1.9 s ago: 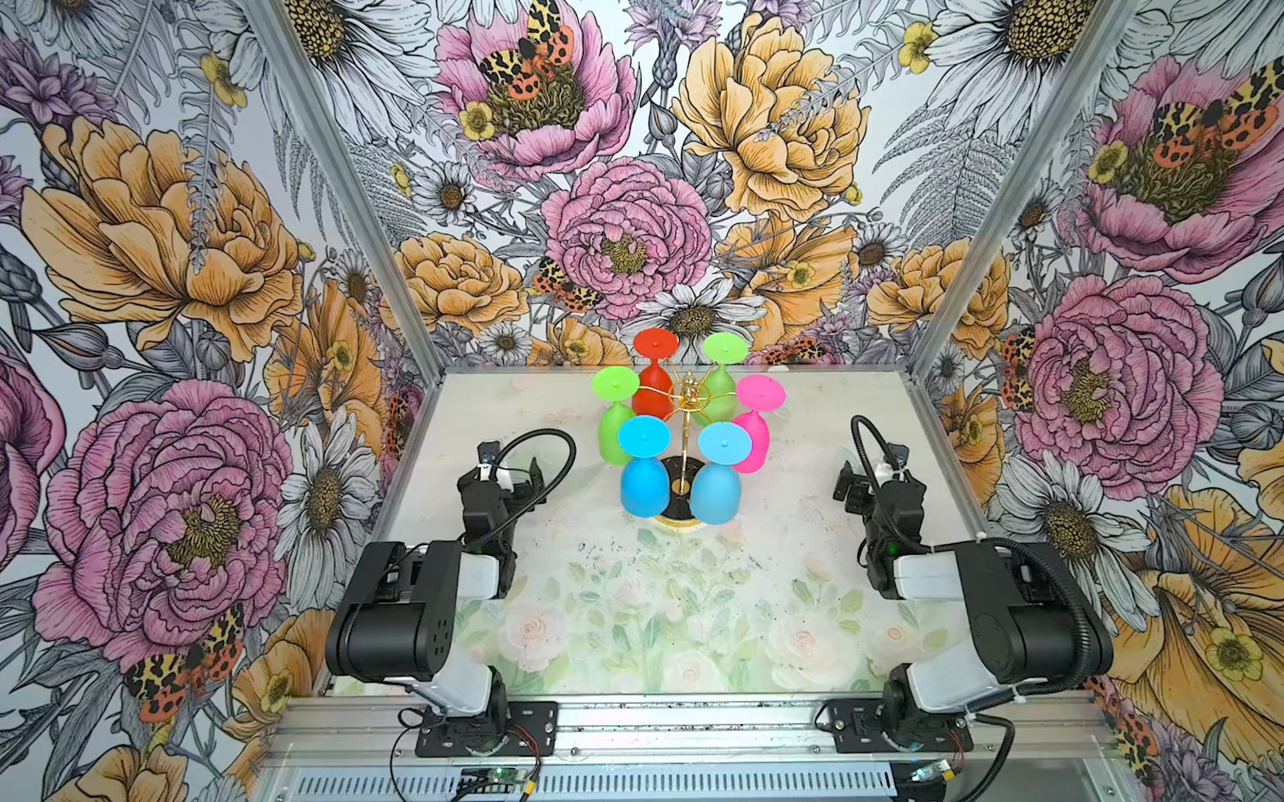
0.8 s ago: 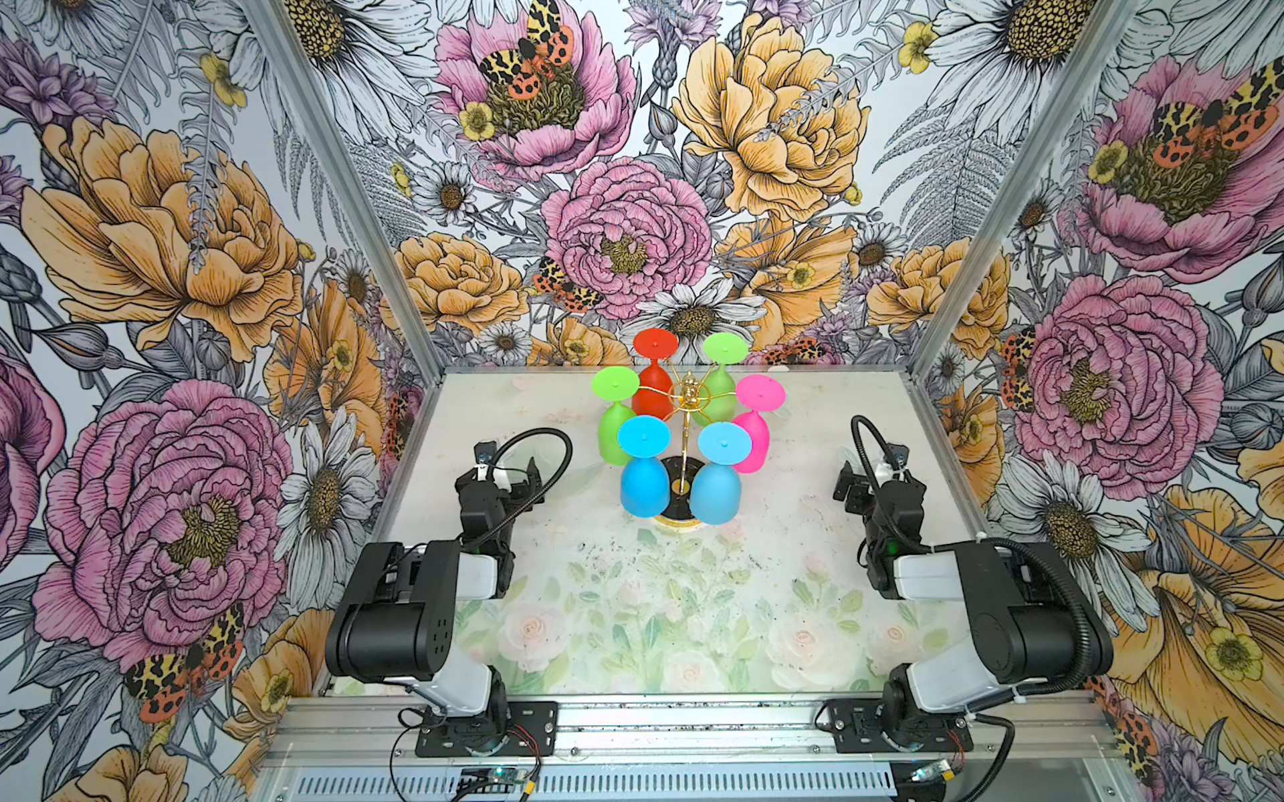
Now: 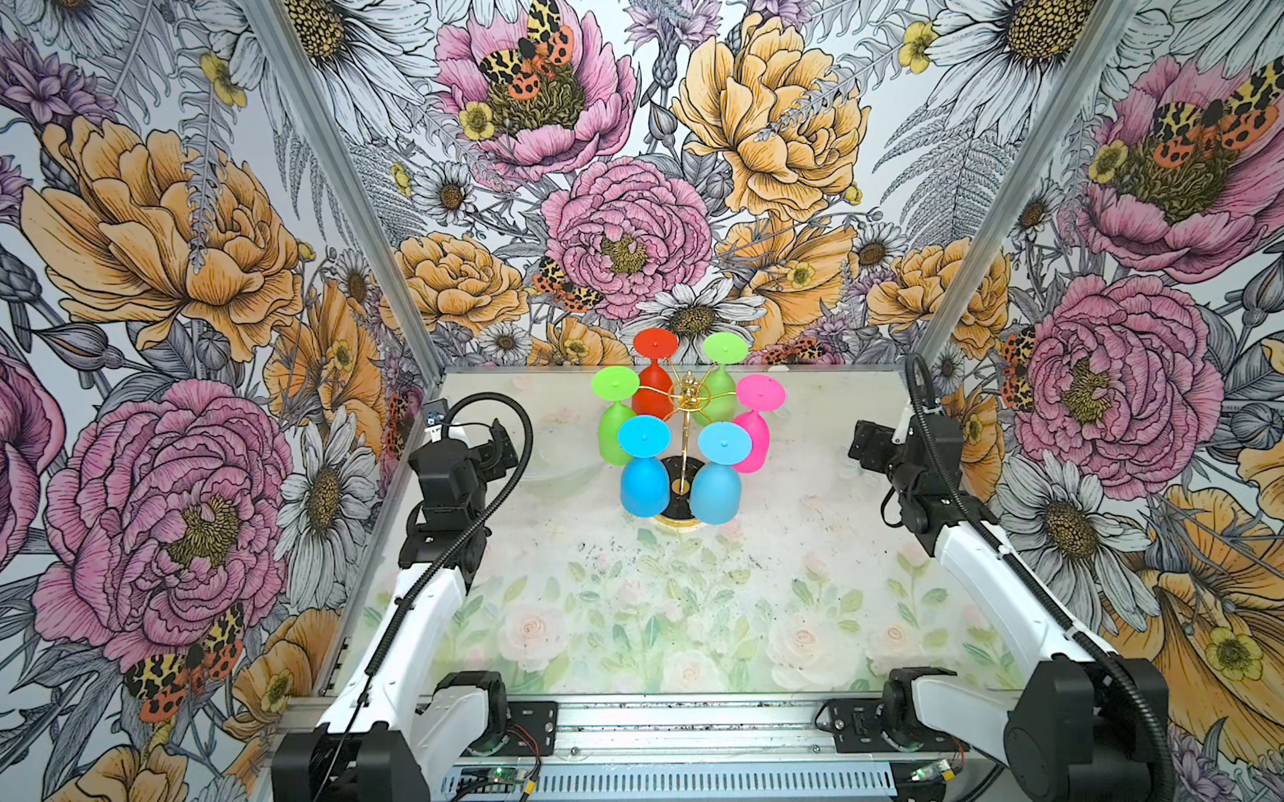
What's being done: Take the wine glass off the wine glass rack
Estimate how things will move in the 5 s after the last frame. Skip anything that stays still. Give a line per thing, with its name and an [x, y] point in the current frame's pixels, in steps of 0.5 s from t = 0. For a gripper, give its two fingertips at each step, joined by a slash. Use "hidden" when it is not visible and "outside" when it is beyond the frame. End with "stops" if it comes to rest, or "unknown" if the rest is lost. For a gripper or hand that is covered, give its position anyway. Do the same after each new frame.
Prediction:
light blue wine glass: [718, 475] [718, 475] [718, 475] [718, 475] [718, 475] [722, 469] [730, 458] [725, 456] [716, 447] [708, 439] [706, 444]
robot's left gripper: [439, 440]/[497, 423] [473, 450]/[530, 445] [512, 459]/[565, 465] [535, 465]/[586, 477] [547, 469]/[597, 483] stops
robot's right gripper: [859, 424]/[907, 437] [825, 428]/[854, 441] [781, 431]/[800, 442] [746, 443]/[760, 451] [737, 441]/[746, 447] [739, 442]/[742, 444] [742, 438]/[743, 439] [740, 435]/[741, 435] [732, 426]/[733, 427] [723, 414]/[724, 415] [714, 421]/[715, 421]

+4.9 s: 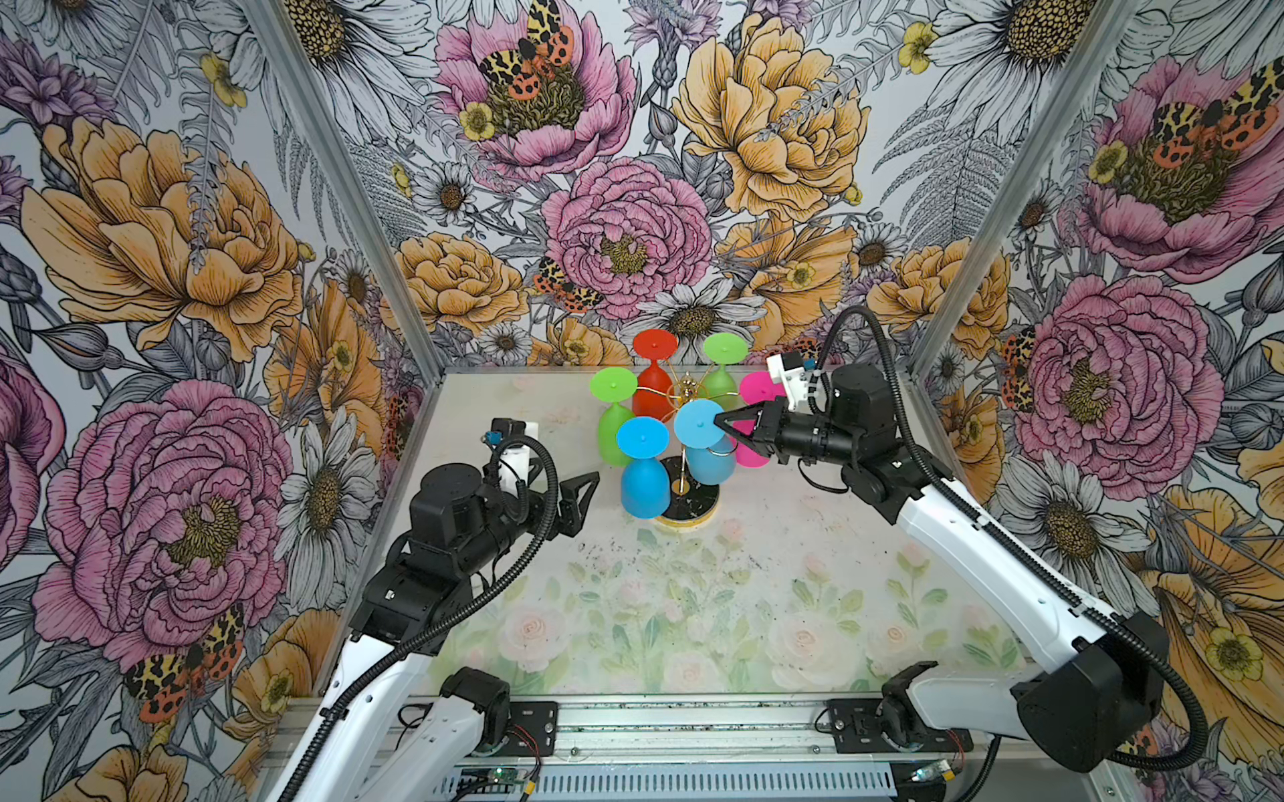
light blue wine glass: [706, 443] [704, 453] [704, 471] [712, 499] [714, 517] [714, 519] [714, 521] [704, 521] [720, 547] [732, 569] [733, 565]
robot's left gripper: [545, 462]/[598, 477] [567, 463]/[613, 478] [579, 468]/[621, 481] [612, 482]/[645, 493] [656, 506]/[681, 516] [684, 517]/[701, 524] [695, 524]/[701, 526] [700, 529]/[701, 529] [712, 566]/[713, 567] [730, 612]/[731, 614] [721, 636]/[722, 638]
robot's right gripper: [715, 419]/[716, 420] [716, 431]/[717, 431] [718, 451]/[718, 451] [729, 485]/[729, 485] [731, 509]/[731, 509] [730, 512]/[730, 512] [729, 513]/[729, 513] [728, 516]/[730, 515] [750, 514]/[761, 513] [784, 520]/[818, 523] [763, 503]/[794, 504]

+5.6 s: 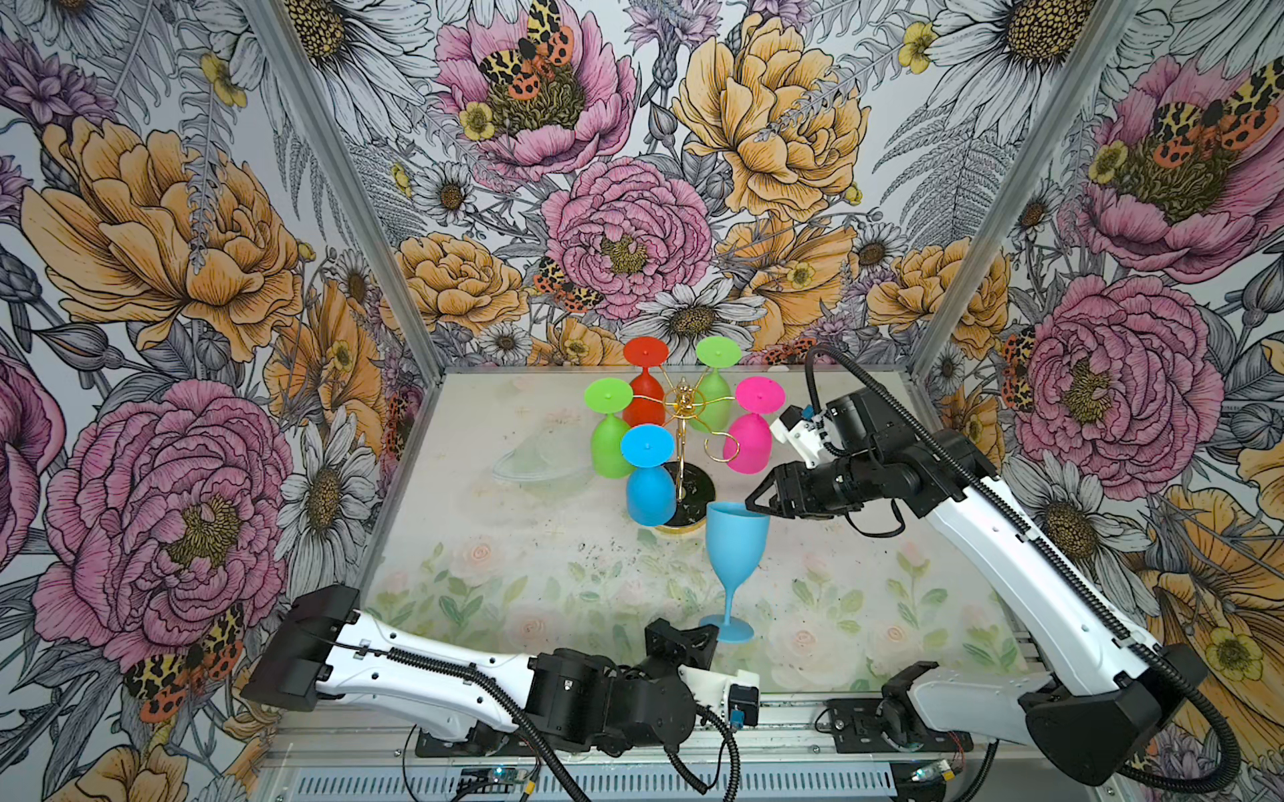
light blue wine glass: [734, 559] [733, 557] [731, 555] [749, 543] [791, 528] [825, 480] [823, 432] [793, 393] [762, 393] stops
robot's left gripper: [715, 627]/[715, 629] [708, 620]/[708, 622] [706, 614]/[706, 626] [707, 612]/[714, 652] [684, 588]/[720, 640] [622, 548]/[674, 590] [609, 540]/[662, 574] [601, 536]/[655, 567] stops
robot's right gripper: [748, 505]/[771, 506] [750, 509]/[754, 509] [754, 509]/[755, 509] [773, 499]/[774, 499] [827, 495]/[828, 495] [862, 454]/[864, 454] [856, 406]/[858, 407] [820, 367]/[822, 367] [785, 364]/[787, 364] stops

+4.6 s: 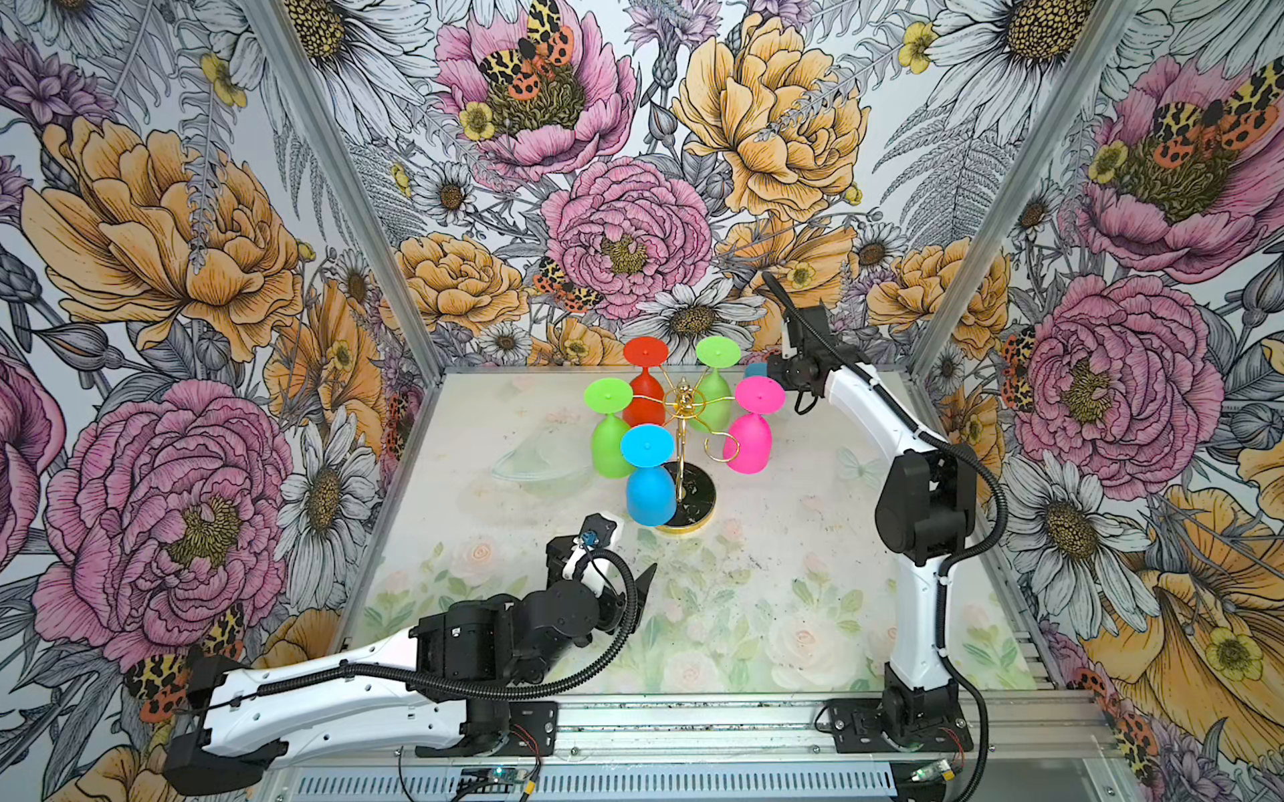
robot's right gripper: [784, 372]/[785, 372] [778, 372]/[790, 372] [779, 361]/[806, 360] [810, 354]/[843, 361] [773, 393]/[799, 402] [766, 395]/[780, 404] [771, 396]/[777, 400] [772, 390]/[773, 391] [770, 388]/[771, 389] [766, 386]/[767, 387] [753, 391]/[754, 392]

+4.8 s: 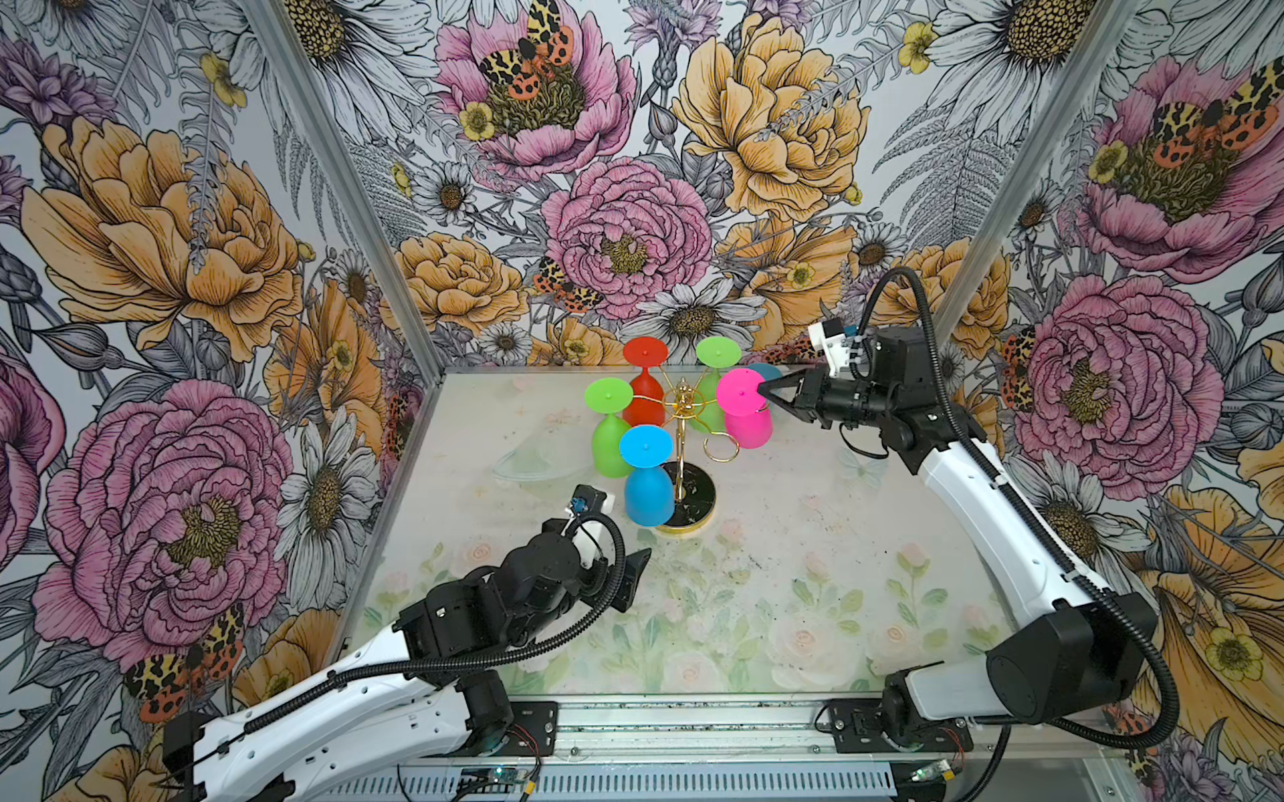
pink wine glass: [746, 409] [740, 417] [744, 431] [751, 448] [754, 469] [756, 493] [752, 501] [752, 505] [750, 506] [750, 501] [748, 513]
robot's left gripper: [594, 524]/[648, 552] [595, 525]/[649, 553] [609, 526]/[658, 556] [642, 525]/[682, 560] [684, 524]/[714, 553] [712, 520]/[731, 537] [731, 525]/[746, 537] [735, 519]/[746, 526] [744, 517]/[747, 519] stops
robot's right gripper: [759, 388]/[760, 389] [751, 393]/[751, 393] [759, 408]/[760, 408] [772, 430]/[772, 430] [777, 468]/[777, 468] [780, 491]/[780, 490] [780, 499]/[780, 499] [778, 503]/[778, 503] [776, 506]/[776, 506] [778, 507]/[780, 501] [813, 457]/[826, 457]

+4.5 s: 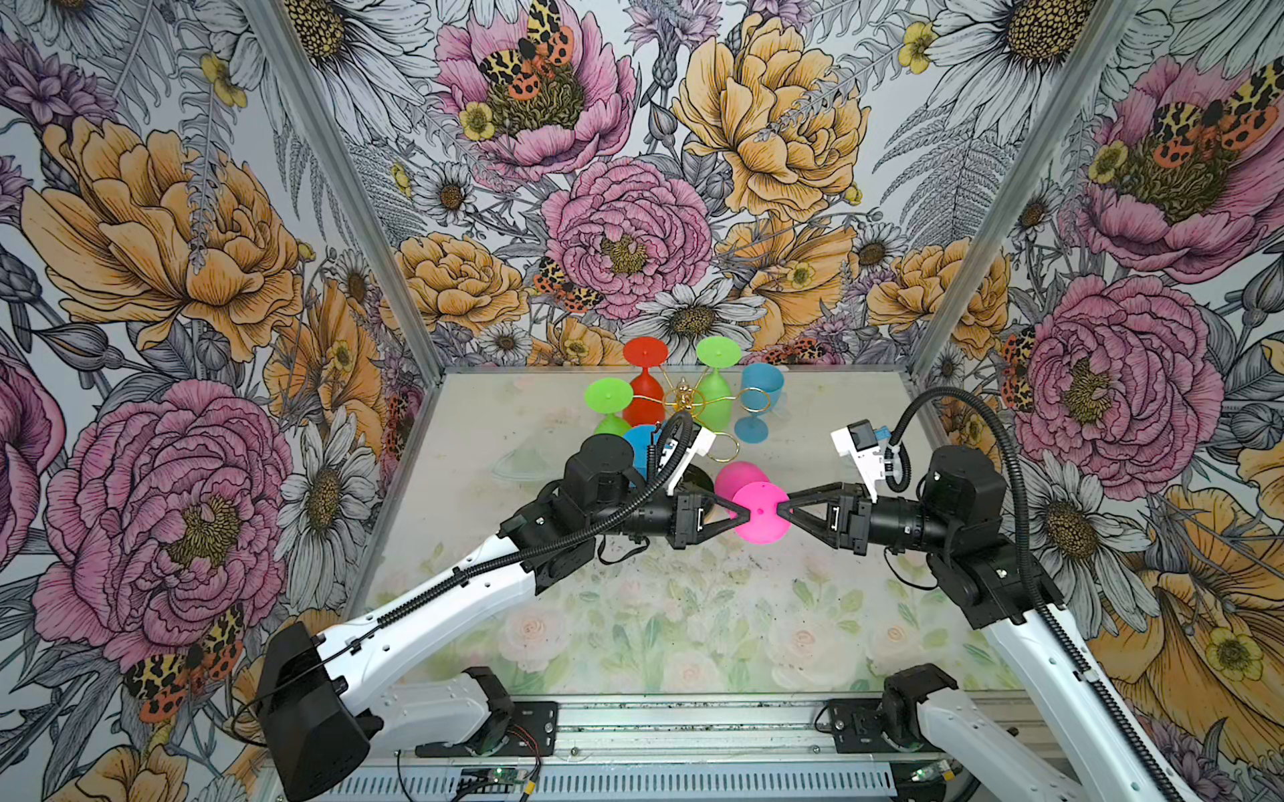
pink wine glass: [750, 501] [748, 513] [746, 524] [744, 535] [735, 541] [726, 540] [726, 533] [728, 525] [728, 523] [737, 505] [774, 491]
robot's left gripper: [748, 515]/[749, 516] [746, 522]/[747, 523] [751, 571]/[752, 573] [736, 601]/[737, 604] [712, 608]/[712, 611] [693, 597]/[693, 599] [692, 579]/[691, 581] [688, 573]/[687, 575] [689, 567]/[685, 575] [698, 573]/[691, 601] [694, 561]/[704, 614]
robot's right gripper: [778, 507]/[780, 501] [813, 457]/[826, 457] [825, 465]/[849, 476] [792, 472]/[815, 483] [761, 473]/[781, 482] [752, 479]/[767, 487] [747, 483]/[760, 489] [748, 491]/[752, 493] [755, 496]/[757, 496] [767, 486]/[769, 486] [806, 470]/[807, 471]

